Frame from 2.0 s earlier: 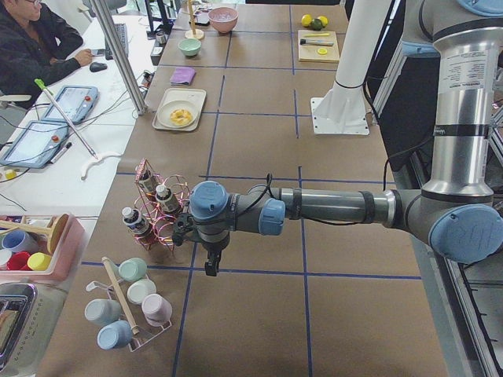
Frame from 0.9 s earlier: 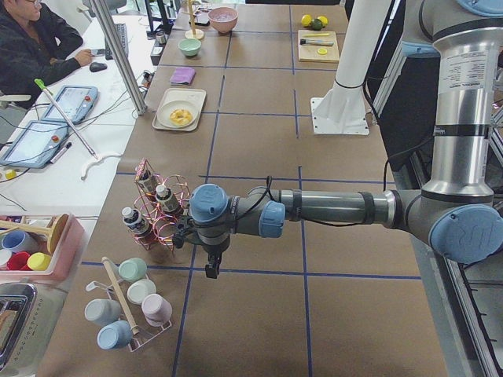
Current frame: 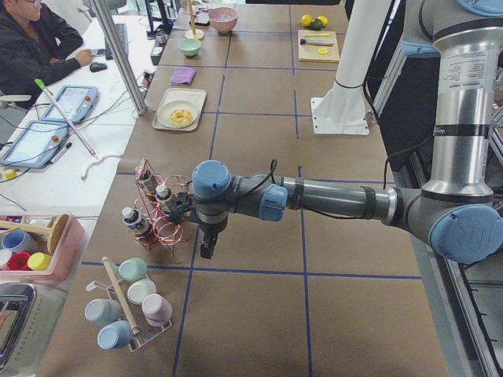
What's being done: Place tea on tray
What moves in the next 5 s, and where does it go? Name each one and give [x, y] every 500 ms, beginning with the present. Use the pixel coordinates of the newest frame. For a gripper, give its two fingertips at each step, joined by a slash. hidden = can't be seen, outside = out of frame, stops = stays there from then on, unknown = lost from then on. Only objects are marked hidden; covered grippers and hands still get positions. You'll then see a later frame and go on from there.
robot's left gripper: [210, 254]/[218, 227] [199, 216]/[208, 191] [187, 199]/[195, 177] [168, 189]/[176, 168] [157, 196]/[165, 175] [158, 199]/[165, 180] [158, 198]/[164, 182] [157, 198]/[163, 182] [158, 192]/[161, 184] [157, 192]/[160, 184] [150, 193]/[153, 185]

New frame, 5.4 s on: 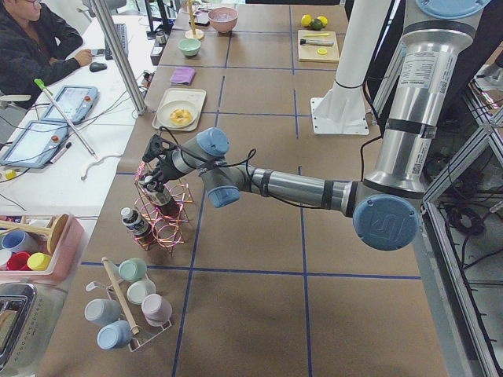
tea bottle with white cap: [161, 196] [168, 182] [180, 164] [204, 139] [229, 114] [237, 104] [240, 98] stops
robot's left gripper: [146, 187]/[149, 179] [145, 171]/[148, 163] [166, 152]/[169, 143] [192, 131]/[194, 124] [216, 101]/[217, 95] [236, 86]/[237, 81] [234, 84]/[235, 79] stops

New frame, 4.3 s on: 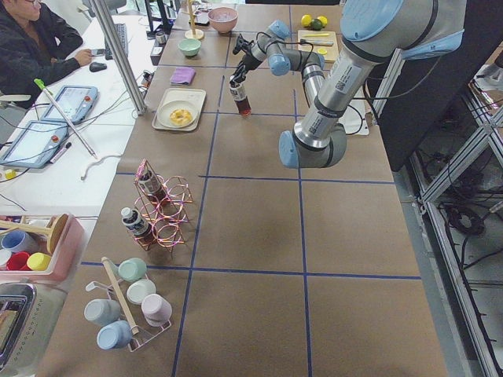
robot's left gripper: [231, 85]/[232, 80] [231, 84]/[232, 80] [231, 86]/[233, 79] [232, 85]/[235, 72] [229, 84]/[232, 69] [215, 103]/[217, 88] [202, 139]/[206, 126] [197, 182]/[206, 168] [205, 216]/[216, 198] [210, 234]/[220, 213] [211, 238]/[222, 215]
robot's right gripper: outside outside outside outside outside outside [223, 17]/[225, 12] [225, 38]/[228, 31] [237, 59]/[240, 51] [241, 78]/[244, 69] [238, 83]/[241, 73]

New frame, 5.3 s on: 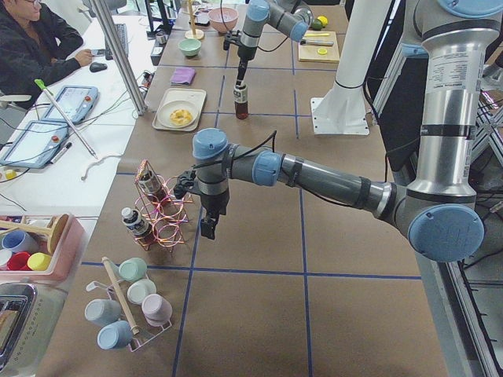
tea bottle with white cap: [240, 100] [240, 100] [238, 98] [228, 90] [217, 82] [206, 81] [195, 80] [184, 79] stops
robot's right gripper: [237, 84]/[240, 73] [237, 85]/[239, 76] [237, 84]/[238, 78] [233, 78]/[234, 74] [214, 64]/[215, 60] [189, 58]/[191, 54] [175, 58]/[177, 55] [177, 61]/[178, 57] [178, 62]/[179, 58] [176, 63]/[180, 53] [184, 45]/[187, 36]

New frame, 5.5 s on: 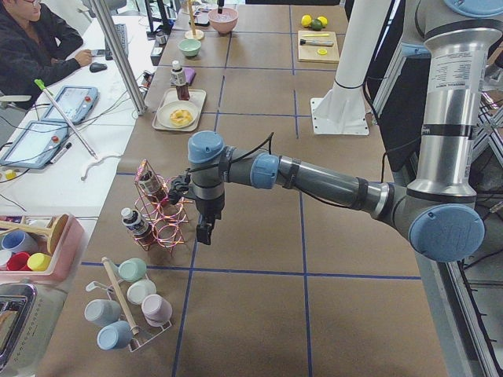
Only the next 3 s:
robot's left gripper: [208, 243]/[218, 220] [211, 268]/[219, 240] [213, 270]/[220, 242] stops
robot's right gripper: [219, 14]/[218, 5] outside outside outside outside stops

